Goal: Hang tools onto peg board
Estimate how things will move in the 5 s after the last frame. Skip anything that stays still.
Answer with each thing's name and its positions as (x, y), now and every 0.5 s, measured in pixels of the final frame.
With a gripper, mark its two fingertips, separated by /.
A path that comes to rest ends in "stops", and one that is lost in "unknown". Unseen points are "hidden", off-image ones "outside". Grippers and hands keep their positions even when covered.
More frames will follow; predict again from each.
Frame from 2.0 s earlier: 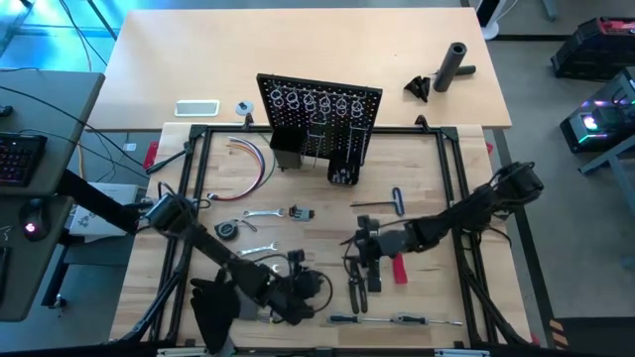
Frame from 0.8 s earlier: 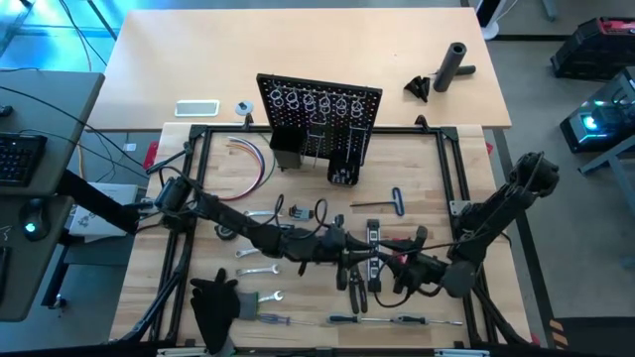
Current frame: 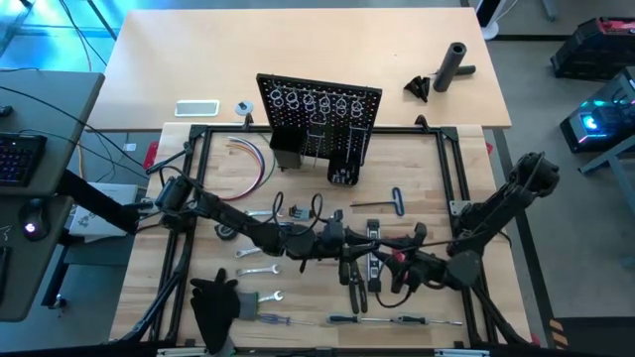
small dark tool bit: (377, 244) (375, 241) (375, 240) (367, 232) (353, 205) (343, 180) hidden hidden hidden (339, 174) (339, 174)
robot's left gripper: (377, 242)/(377, 246) (377, 241)/(378, 245) (376, 241)/(377, 249) (358, 242)/(360, 254) (319, 240)/(323, 251) (310, 243)/(313, 253) (317, 250)/(318, 261) (317, 255)/(318, 266) stops
robot's right gripper: (372, 250)/(376, 241) (372, 242)/(374, 237) (372, 241)/(374, 237) (366, 232)/(368, 228) (351, 203)/(352, 199) (345, 181)/(347, 177) (339, 175)/(341, 171) (341, 170)/(344, 166) (338, 175)/(344, 165) (356, 188)/(362, 177) (372, 202)/(377, 192)

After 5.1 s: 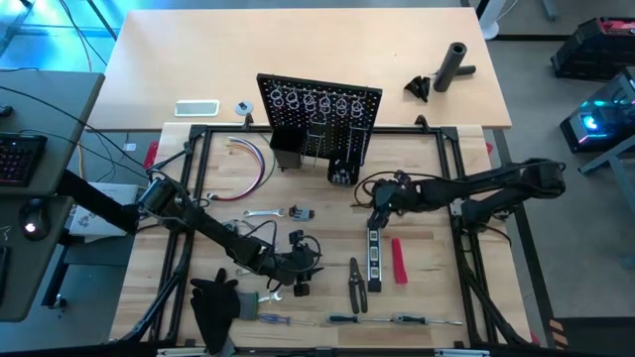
blue T-handle hex key: (382, 202) (382, 202) (380, 205) (374, 210) (373, 211) (371, 213) (366, 217) (361, 221) (358, 223) stops
robot's left gripper: (322, 257)/(323, 268) (322, 256)/(323, 267) (324, 254)/(325, 265) (325, 248)/(326, 259) (329, 238)/(330, 249) (335, 226)/(336, 237) (338, 216)/(339, 226) stops
robot's right gripper: (371, 202)/(377, 192) (379, 206)/(383, 198) (381, 208)/(382, 206) (373, 214)/(373, 214) (372, 212)/(373, 208) (380, 214)/(381, 209) (371, 216)/(371, 216) (362, 222)/(362, 222) (361, 222)/(361, 221) (361, 228)/(361, 222) (360, 229)/(360, 223)

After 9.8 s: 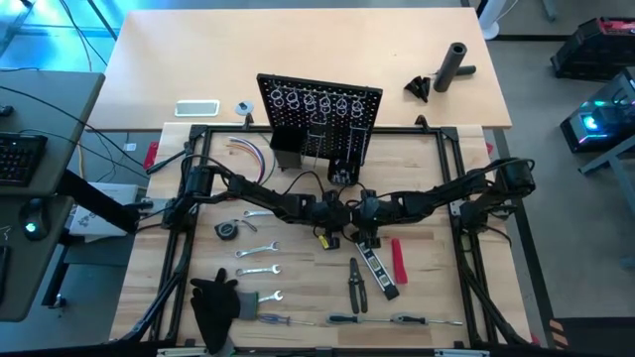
blue T-handle hex key: (349, 223) (352, 221) (357, 215) (356, 195) (350, 186) (344, 188) (344, 187) (345, 181) (346, 177) stops
robot's left gripper: (341, 222)/(341, 222) (341, 221)/(341, 221) (346, 217)/(347, 217) (345, 198)/(345, 198) (343, 194)/(344, 194) (338, 196)/(338, 197) (343, 196)/(343, 196) (341, 188)/(341, 188) (348, 185)/(348, 185) stops
robot's right gripper: (352, 223)/(352, 223) (365, 218)/(366, 211) (380, 207)/(383, 199) (387, 212)/(390, 204) (390, 219)/(392, 210) (391, 221)/(393, 213) stops

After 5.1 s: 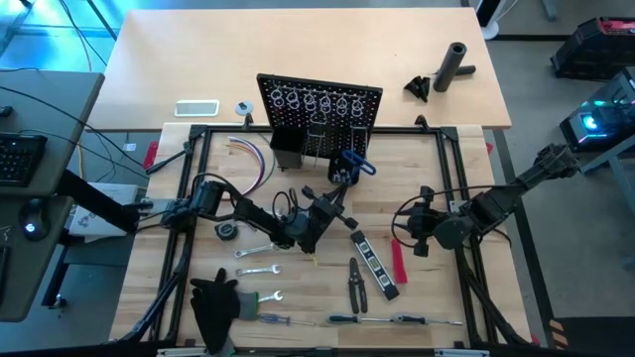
blue T-handle hex key: (350, 176) (352, 174) (354, 173) (354, 173) (356, 175) (357, 178) (355, 175) (354, 181) (356, 191) (362, 197) (367, 200)
robot's left gripper: (347, 183)/(347, 183) (347, 183)/(347, 183) (354, 182)/(354, 182) (351, 181)/(352, 181) (354, 184)/(354, 185) (355, 187)/(355, 187) (353, 184)/(353, 185) (352, 190)/(352, 190) (353, 200)/(354, 200) (359, 205)/(360, 205) (365, 208)/(366, 209)
robot's right gripper: (394, 224)/(395, 215) (394, 224)/(395, 215) (394, 225)/(395, 216) (394, 225)/(395, 217) (394, 225)/(395, 217) (395, 226)/(395, 217) (395, 226)/(395, 218) (390, 227)/(391, 218) (377, 222)/(376, 216) (369, 224)/(368, 219) (365, 222)/(364, 216)

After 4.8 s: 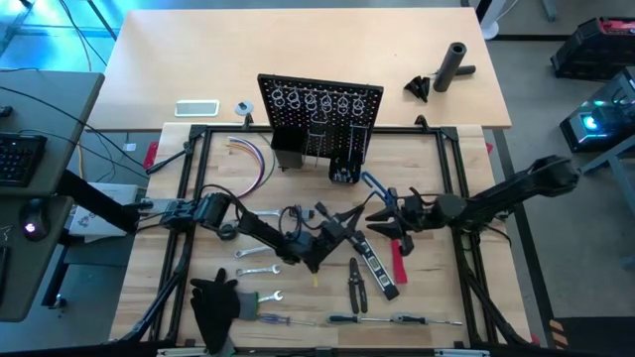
blue T-handle hex key: (367, 199) (367, 200) (368, 200) (371, 205) (371, 206) (370, 204) (369, 205) (371, 210) (375, 216) (379, 223) (380, 224)
robot's left gripper: (364, 207)/(364, 208) (366, 209)/(366, 210) (364, 209)/(364, 209) (366, 210)/(366, 210) (368, 214)/(368, 215) (365, 209)/(366, 210) (366, 210)/(366, 210) (363, 212)/(369, 219) (374, 215)/(379, 226) (384, 224)/(385, 234) (383, 224)/(383, 231)
robot's right gripper: (366, 225)/(365, 219) (365, 217)/(364, 211) (365, 213)/(365, 207) (362, 208)/(362, 202) (361, 206)/(361, 200) (360, 207)/(361, 201) (360, 205)/(361, 205) (360, 209)/(360, 209) (366, 214)/(366, 214) (374, 224)/(374, 224) (377, 225)/(377, 225)

